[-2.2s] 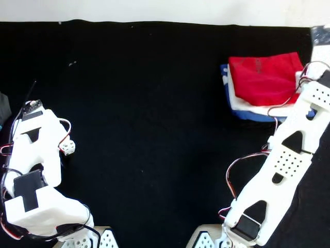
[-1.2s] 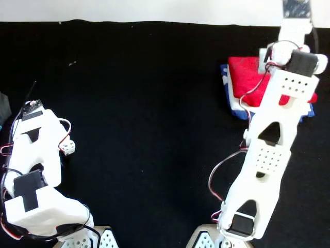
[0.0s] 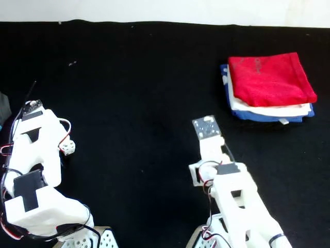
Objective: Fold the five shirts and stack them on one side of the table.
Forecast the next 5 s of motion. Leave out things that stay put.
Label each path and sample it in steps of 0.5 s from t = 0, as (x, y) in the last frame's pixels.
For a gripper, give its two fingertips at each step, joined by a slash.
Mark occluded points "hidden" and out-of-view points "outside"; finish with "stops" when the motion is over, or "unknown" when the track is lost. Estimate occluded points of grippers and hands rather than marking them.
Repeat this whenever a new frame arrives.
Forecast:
turquoise printed shirt: (1, 128) (1, 128) (1, 128) (1, 127) (19, 116) (78, 95) (105, 100) (103, 123) (99, 127) (96, 127) (93, 127)
dark gray shirt: (4, 109) (4, 109) (4, 109) (4, 109) hidden (7, 139) stops
left gripper: (61, 166)/(56, 166) (61, 166)/(55, 166) outside outside outside (94, 27)/(77, 24) (75, 56)/(62, 54) (44, 103)/(37, 105) (65, 126)/(54, 127) (99, 142)/(82, 141) (133, 159)/(109, 156)

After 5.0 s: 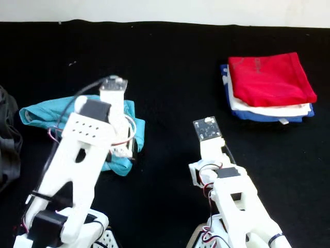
turquoise printed shirt: (93, 127) (93, 127) (85, 120) (80, 118) (81, 123) (82, 124) (82, 124) (82, 124) (80, 124) (77, 125) (70, 128)
left gripper: (133, 159)/(109, 156) (124, 166)/(113, 163) (89, 141)/(83, 141) (69, 127)/(57, 128) (74, 131)/(52, 132) (94, 134)/(69, 133) (100, 148)/(79, 145) (95, 153)/(79, 150) (75, 146)/(64, 145) (56, 142)/(50, 144) (45, 152)/(39, 153)
right gripper: (205, 172)/(210, 170) (205, 172)/(210, 170) (205, 172)/(210, 170) (205, 172)/(210, 170) (205, 172)/(210, 170) (205, 172)/(210, 170) (205, 172)/(210, 170) (205, 172)/(210, 170) (205, 172)/(210, 170) (195, 167)/(201, 165) (148, 144)/(156, 139)

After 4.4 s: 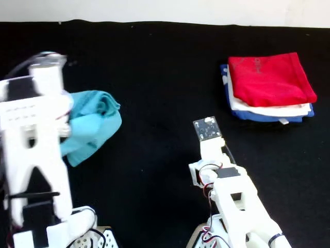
turquoise printed shirt: (78, 124) (72, 127) (65, 130) (65, 124) (76, 104) (86, 84) (101, 82) (123, 110) (136, 144) (136, 154) (136, 155)
left gripper: (59, 141)/(53, 142) (47, 150)/(41, 151) (36, 159)/(30, 161) (25, 154)/(20, 157) (16, 127)/(12, 131) (7, 101)/(5, 105) (7, 93)/(4, 98) (25, 120)/(19, 123) (52, 159)/(46, 161) (57, 173)/(50, 175) (47, 174)/(41, 177)
right gripper: (205, 172)/(210, 170) (157, 149)/(165, 144) (110, 126)/(120, 118) (94, 100)/(104, 91) (124, 68)/(134, 61) (155, 37)/(163, 32) (184, 31)/(190, 28) (207, 70)/(213, 68) (216, 126)/(222, 123) (195, 144)/(202, 140) (145, 132)/(156, 126)

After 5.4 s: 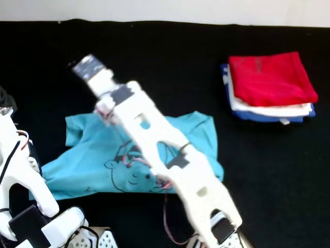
turquoise printed shirt: (136, 156) (134, 154) (129, 133) (128, 88) (122, 87) (138, 109) (142, 130) (142, 138) (143, 140) (144, 143) (145, 146)
left gripper: (40, 176)/(34, 179) (38, 171)/(32, 174) (34, 136)/(27, 139) (40, 66)/(32, 68) (37, 65)/(29, 67) (58, 123)/(52, 125) (62, 148)/(56, 150) (72, 172)/(66, 173) (70, 169)/(64, 170) (69, 167)/(63, 168) (69, 167)/(63, 168)
right gripper: (106, 123)/(119, 115) (101, 126)/(110, 120) (122, 89)/(128, 85) (160, 24)/(167, 21) (170, 33)/(178, 30) (171, 57)/(183, 54) (194, 94)/(206, 91) (155, 108)/(167, 103) (133, 129)/(143, 123) (142, 137)/(152, 132) (156, 142)/(167, 136)

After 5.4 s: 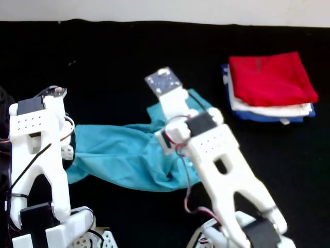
turquoise printed shirt: (145, 148) (147, 147) (145, 145) (145, 146) (146, 150) (146, 140) (146, 130) (145, 120) stops
left gripper: (69, 166)/(62, 167) (69, 166)/(62, 167) (69, 165)/(62, 166) (68, 166)/(61, 167) (66, 166)/(60, 167) (65, 160)/(59, 161) (64, 154)/(58, 155) (63, 147)/(57, 149) stops
right gripper: (168, 146)/(179, 139) (165, 157)/(174, 152) (159, 149)/(166, 144) (159, 145)/(167, 139) (164, 152)/(174, 145) (168, 128)/(178, 123) (173, 104)/(181, 101) (177, 81)/(185, 79) (160, 110)/(169, 106) (142, 139)/(153, 133) (136, 161)/(147, 153)

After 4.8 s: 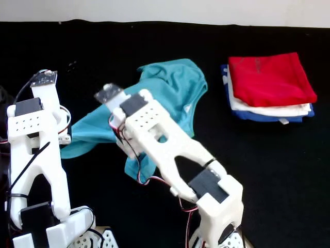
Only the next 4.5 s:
turquoise printed shirt: (146, 118) (146, 119) (147, 120) (147, 118) (142, 104) (137, 90) (138, 83) (147, 87) (151, 88) (154, 113)
left gripper: (63, 146)/(57, 148) (63, 146)/(57, 148) (63, 146)/(57, 148) (61, 141)/(55, 142) (54, 113)/(47, 115) (47, 86)/(40, 88) (34, 65)/(26, 67) (12, 54)/(4, 56) (5, 63)/(1, 66) outside
right gripper: (132, 157)/(143, 149) (143, 166)/(152, 159) (154, 175)/(161, 170) (167, 172)/(173, 168) (187, 121)/(195, 118) (208, 70)/(217, 67) (229, 28)/(242, 28) (252, 1)/(271, 6) (264, 17)/(285, 23) (266, 34)/(288, 41)

